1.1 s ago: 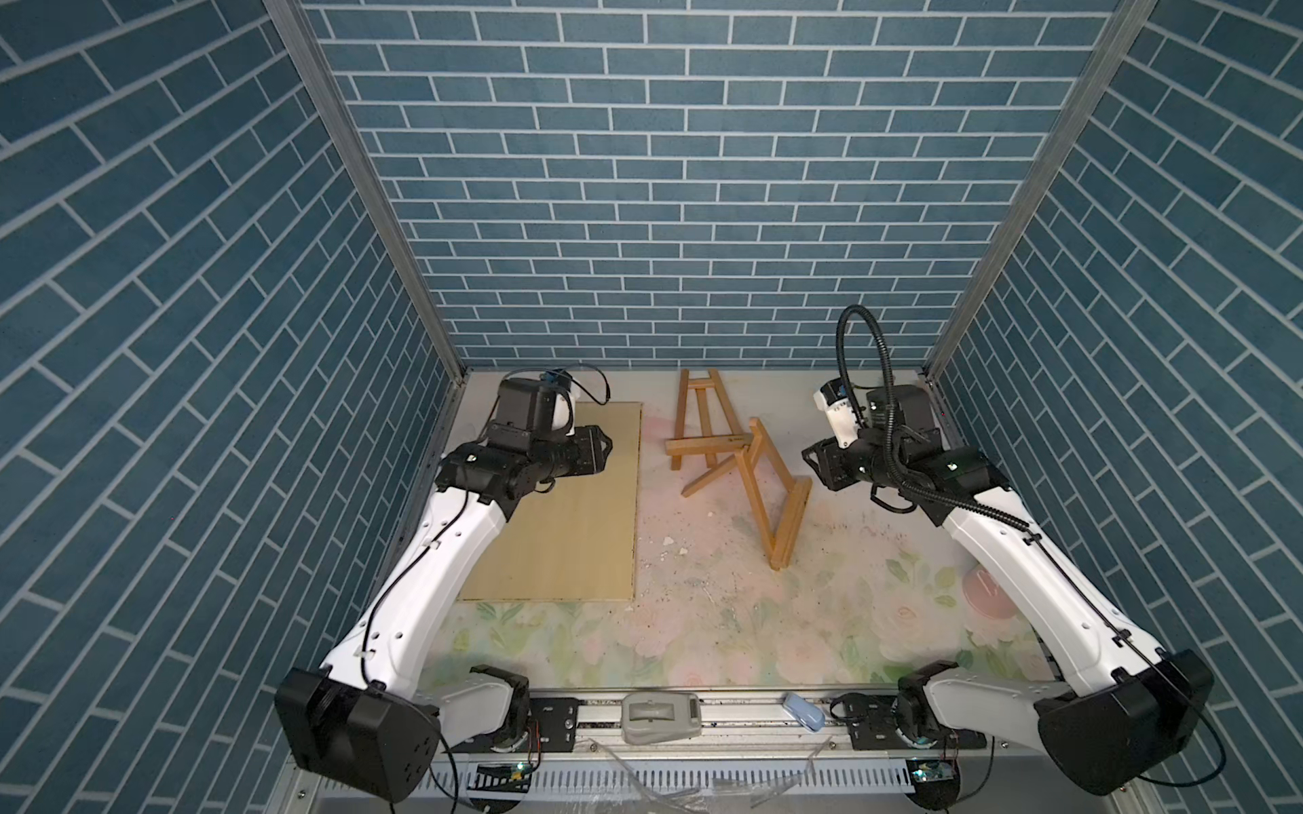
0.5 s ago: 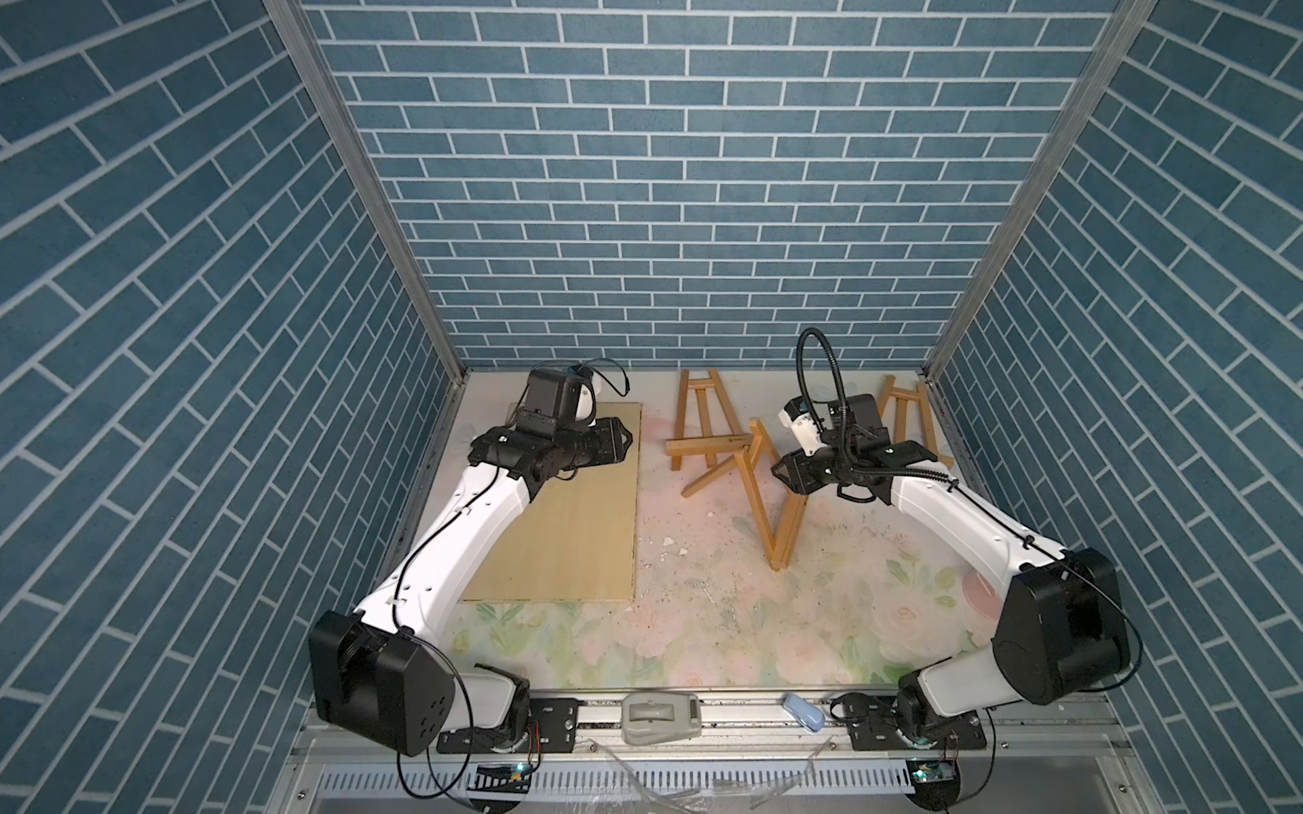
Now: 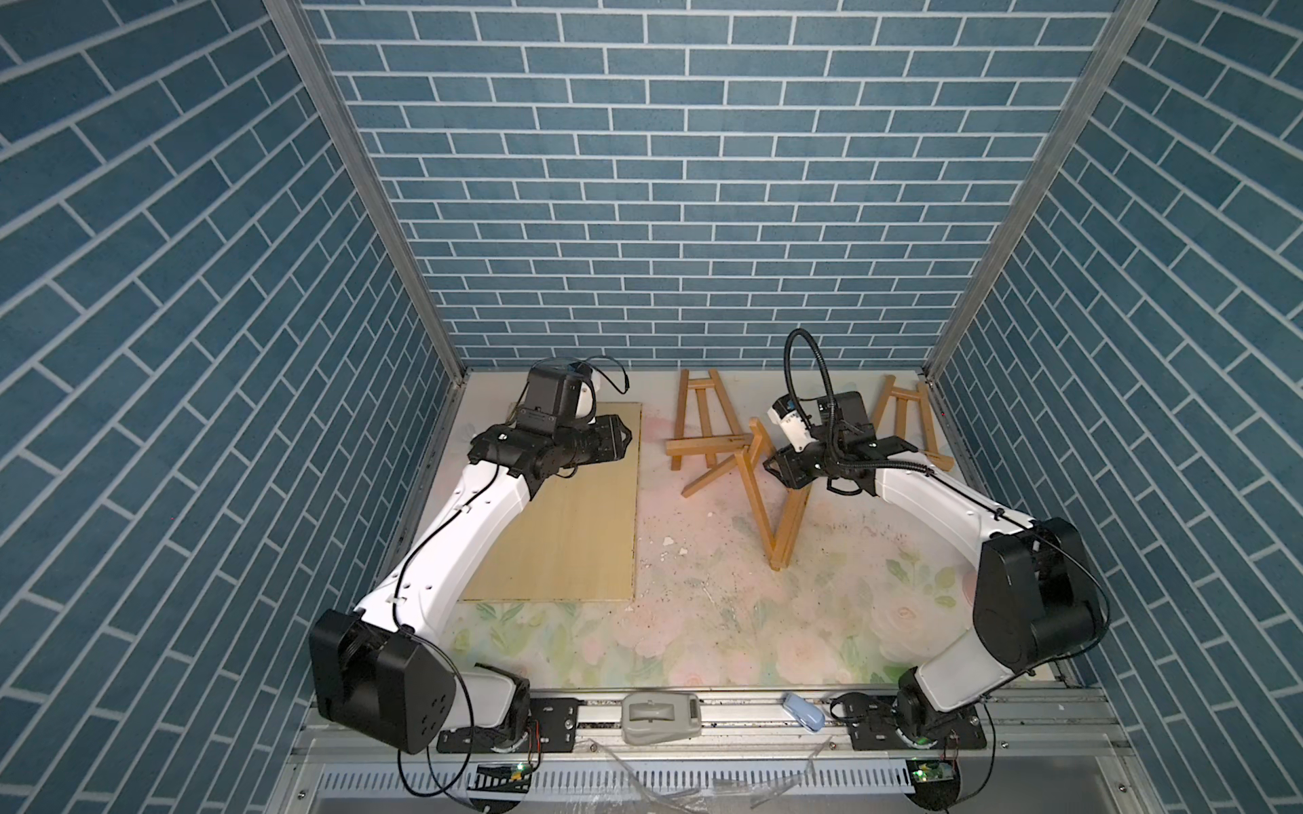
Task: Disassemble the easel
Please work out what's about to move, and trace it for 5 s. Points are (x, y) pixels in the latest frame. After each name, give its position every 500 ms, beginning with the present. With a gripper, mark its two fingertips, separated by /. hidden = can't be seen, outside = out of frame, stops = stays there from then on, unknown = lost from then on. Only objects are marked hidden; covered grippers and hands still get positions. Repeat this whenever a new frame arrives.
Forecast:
wooden easel: (763, 490) (758, 487) (773, 491) (805, 502) (837, 513) (843, 511) (827, 491) (818, 482) (813, 476) (811, 462) (812, 460)
left gripper: (633, 440)/(631, 429) (632, 439)/(630, 429) (647, 431)/(645, 421) (669, 420)/(668, 410) (692, 409)/(690, 399) (676, 409)/(674, 399) (651, 415)/(649, 405) (639, 417)/(637, 407) (633, 420)/(631, 410) (629, 426)/(627, 416) (625, 430)/(623, 419)
right gripper: (763, 468)/(772, 458) (765, 466)/(773, 458) (788, 470)/(797, 462) (823, 476)/(832, 468) (857, 482)/(867, 474) (855, 476)/(865, 468) (834, 454)/(844, 448) (823, 446)/(833, 440) (815, 440)/(825, 434) (812, 427)/(822, 421) (814, 422)/(824, 416)

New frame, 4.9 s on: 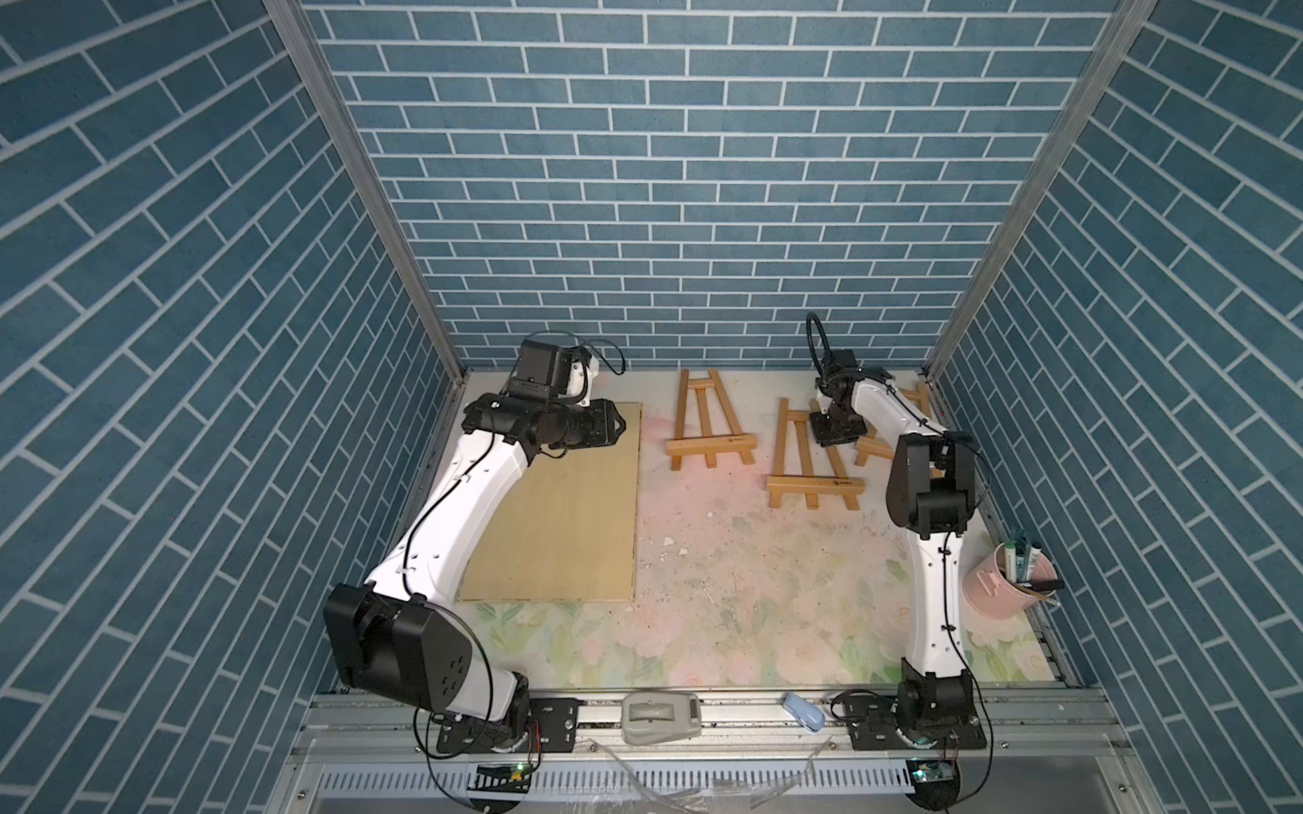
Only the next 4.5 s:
left gripper: (627, 429)/(625, 419) (613, 431)/(611, 421) (601, 427)/(597, 413) (568, 488)/(556, 480) (558, 483)/(535, 479) stops
right gripper: (812, 425)/(822, 419) (822, 401)/(833, 393) (851, 421)/(859, 411) (869, 476)/(877, 466) (872, 483)/(883, 474) (875, 506)/(888, 498) (875, 498)/(887, 490) (874, 495)/(886, 487) (863, 495)/(873, 485) (860, 498)/(870, 488)

